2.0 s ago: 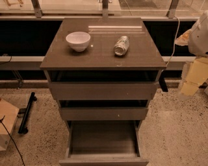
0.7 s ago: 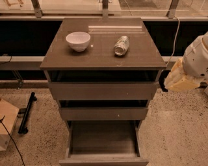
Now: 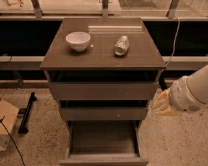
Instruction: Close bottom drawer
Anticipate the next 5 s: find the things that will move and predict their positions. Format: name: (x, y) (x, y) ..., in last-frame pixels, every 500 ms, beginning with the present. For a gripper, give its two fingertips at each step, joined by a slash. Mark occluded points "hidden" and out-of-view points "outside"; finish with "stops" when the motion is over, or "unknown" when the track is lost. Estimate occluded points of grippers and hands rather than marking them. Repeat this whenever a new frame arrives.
robot gripper with yellow fingers: (152, 107)/(155, 113) (149, 108)/(152, 114) (142, 113)/(144, 118) (134, 123)/(136, 127) (130, 129)/(132, 133) (130, 131)/(132, 135) (130, 133)/(131, 137) (128, 137)/(130, 141) (126, 140)/(127, 144) (125, 147)/(126, 151) (125, 152)/(126, 155)

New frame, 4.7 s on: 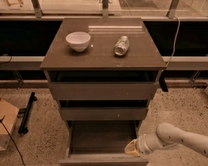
gray wooden drawer: (104, 144) (104, 144) (104, 144) (104, 144) (104, 144) (104, 144) (104, 142) (104, 140) (104, 136) (103, 132) (103, 132)
robot gripper with yellow fingers: (125, 149)/(126, 153) (125, 153)/(126, 156) (124, 155)/(126, 158) (123, 158)/(124, 161) (122, 160)/(123, 164) (121, 163)/(122, 165) (121, 163)/(122, 165) (120, 160)/(121, 163) (118, 153)/(119, 155) (117, 147)/(117, 150) (114, 145)/(115, 148)

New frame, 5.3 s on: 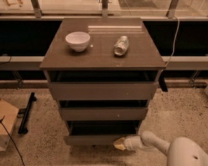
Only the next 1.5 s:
robot gripper with yellow fingers: (114, 143)/(115, 146) (111, 140)/(112, 143) (111, 138)/(112, 141) (110, 136)/(111, 138)

